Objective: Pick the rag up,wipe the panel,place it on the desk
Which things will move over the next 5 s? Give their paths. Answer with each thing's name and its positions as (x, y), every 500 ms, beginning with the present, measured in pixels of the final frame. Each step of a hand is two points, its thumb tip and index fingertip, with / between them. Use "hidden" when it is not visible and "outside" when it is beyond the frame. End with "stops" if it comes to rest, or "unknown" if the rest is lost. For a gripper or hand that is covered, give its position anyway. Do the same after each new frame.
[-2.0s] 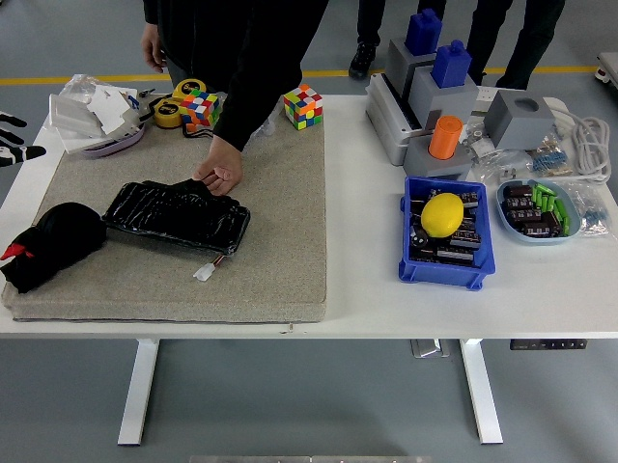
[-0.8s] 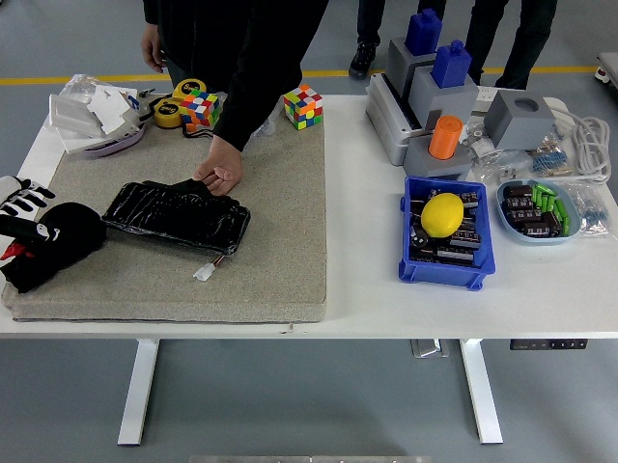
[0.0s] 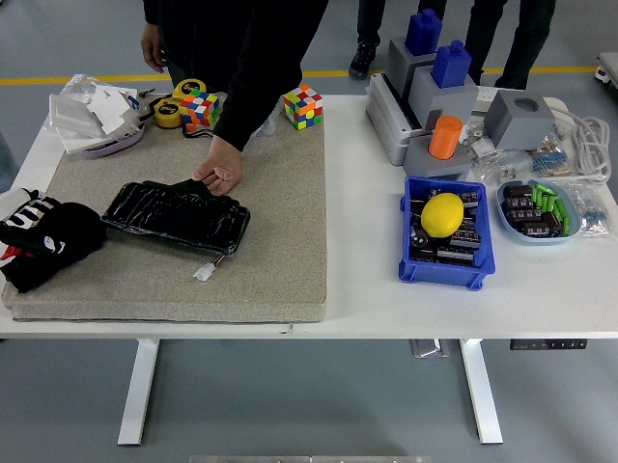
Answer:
black rag with red tag: (54, 245) (54, 245) (56, 248) (57, 250) (52, 248) (30, 221) (35, 194) (59, 189) (86, 191) (108, 196) (133, 199)
white and black robot hand: (65, 249)/(63, 207) (65, 254)/(64, 212) (64, 259)/(62, 218) (65, 259)/(63, 220) (60, 254)/(58, 216) (38, 226)/(37, 189) (42, 198)/(41, 162) (68, 193)/(66, 158) (95, 194)/(93, 159) (117, 201)/(115, 164) (144, 203)/(141, 168)

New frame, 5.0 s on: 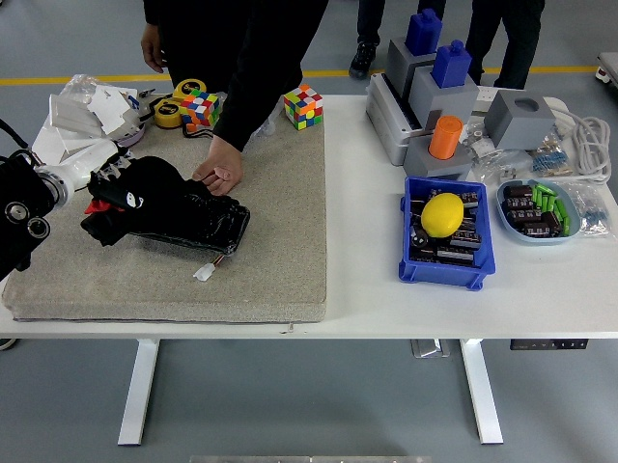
black rag with red tag: (133, 199) (170, 206) (218, 218) (227, 216) (204, 214) (156, 204) (127, 204) (99, 202) (71, 187) (97, 198) (144, 209)
white and black robot hand: (144, 203)/(141, 168) (182, 213)/(180, 177) (231, 228)/(231, 190) (238, 224)/(240, 188) (214, 221)/(215, 185) (170, 209)/(168, 174) (140, 208)/(137, 173) (112, 205)/(107, 170) (82, 191)/(77, 154) (109, 202)/(104, 167) (159, 215)/(154, 179)

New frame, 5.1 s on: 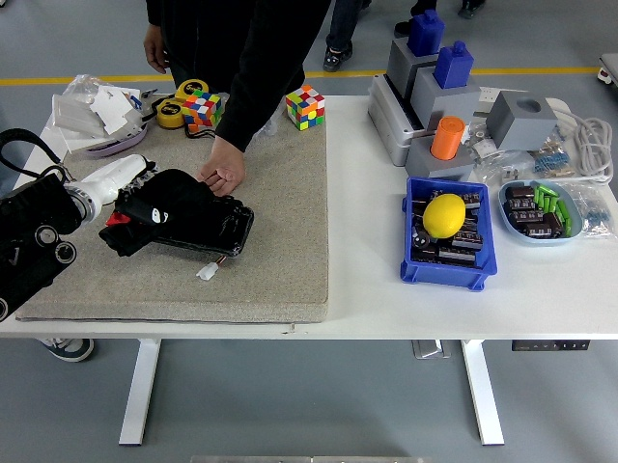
black rag with red tag: (154, 211) (187, 220) (194, 222) (190, 219) (170, 216) (151, 213) (126, 208) (102, 200) (95, 193) (109, 198) (139, 203)
white and black robot hand: (169, 218)/(164, 181) (203, 229)/(200, 192) (209, 231)/(207, 193) (205, 227)/(204, 191) (186, 222)/(183, 186) (167, 219)/(163, 182) (144, 213)/(137, 177) (119, 204)/(112, 167) (111, 196)/(105, 160) (125, 203)/(119, 166) (154, 208)/(150, 172)

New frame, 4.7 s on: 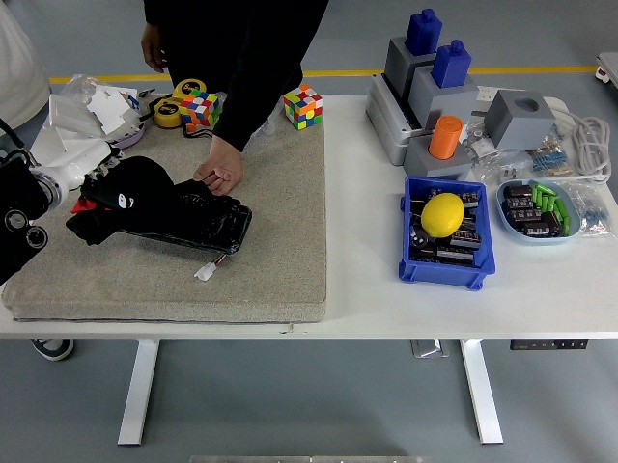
black rag with red tag: (121, 199) (152, 205) (188, 215) (212, 215) (198, 213) (174, 210) (153, 207) (126, 203) (101, 198) (99, 197) (131, 200)
white and black robot hand: (135, 204)/(130, 168) (167, 210)/(163, 175) (203, 223)/(200, 186) (225, 224)/(225, 188) (210, 220)/(210, 183) (188, 216)/(185, 180) (167, 212)/(162, 176) (140, 207)/(134, 171) (116, 203)/(108, 166) (114, 200)/(106, 164) (146, 204)/(140, 168)

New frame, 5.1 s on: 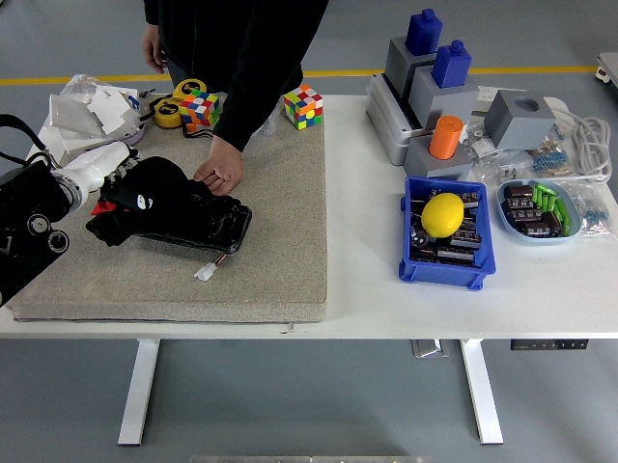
black rag with red tag: (138, 201) (175, 211) (208, 214) (199, 213) (158, 208) (112, 202) (68, 204) (43, 212) (27, 205) (25, 207) (30, 210)
white and black robot hand: (154, 204)/(147, 169) (189, 218)/(186, 181) (221, 222)/(221, 185) (212, 221)/(211, 184) (174, 213)/(169, 178) (129, 206)/(121, 171) (84, 206)/(74, 172) (58, 215)/(48, 180) (42, 206)/(32, 172) (41, 209)/(30, 175) (45, 213)/(36, 178)
human hand with watch and ring: outside outside outside outside outside outside (42, 36)/(66, 59) (198, 198)/(215, 204) (238, 141)/(257, 125) (222, 203)/(256, 188) (190, 216)/(234, 224)

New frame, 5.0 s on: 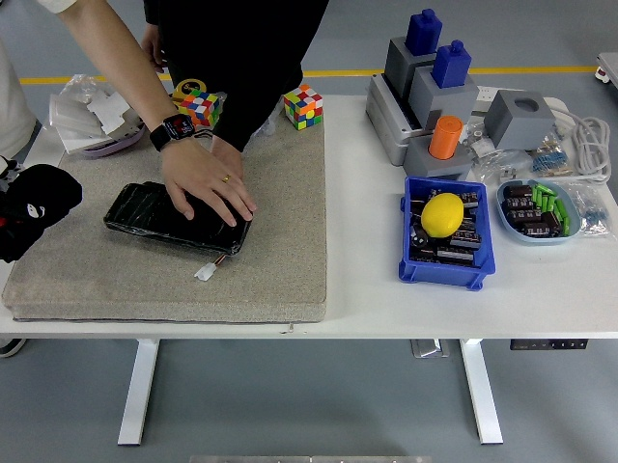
black rag with red tag: (30, 210) (38, 227) (43, 232) (48, 231) (51, 230) (54, 232) (56, 236) stops
white and black robot hand: (45, 213)/(36, 178) (54, 230)/(43, 195) (58, 234)/(48, 200) (62, 235)/(53, 199) (64, 233)/(56, 198) (67, 235)/(57, 200) (67, 239)/(57, 205) (69, 244)/(56, 210) (71, 234)/(56, 204) (73, 197)/(48, 187) (73, 170)/(44, 157)
human hand with watch and ring: (190, 216)/(234, 224) (177, 196)/(222, 206) (118, 89)/(166, 117) outside outside outside outside outside outside outside outside

